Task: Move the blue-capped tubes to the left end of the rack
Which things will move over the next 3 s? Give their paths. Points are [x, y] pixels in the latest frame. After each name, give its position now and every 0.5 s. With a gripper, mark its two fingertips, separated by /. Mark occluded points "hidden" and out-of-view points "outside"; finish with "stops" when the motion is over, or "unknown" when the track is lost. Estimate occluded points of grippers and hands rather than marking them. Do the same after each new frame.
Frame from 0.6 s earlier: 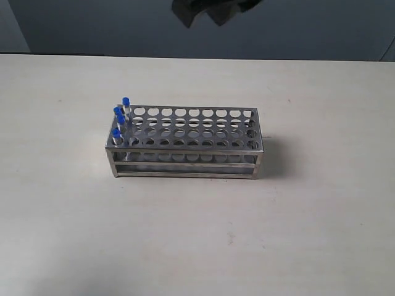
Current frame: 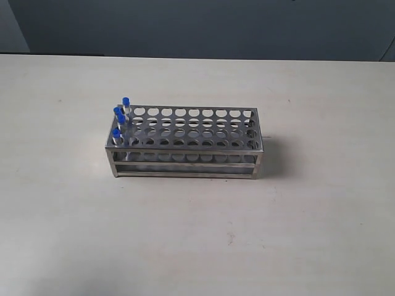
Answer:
robot's right gripper: outside [318, 52]/[318, 52] outside outside outside stops

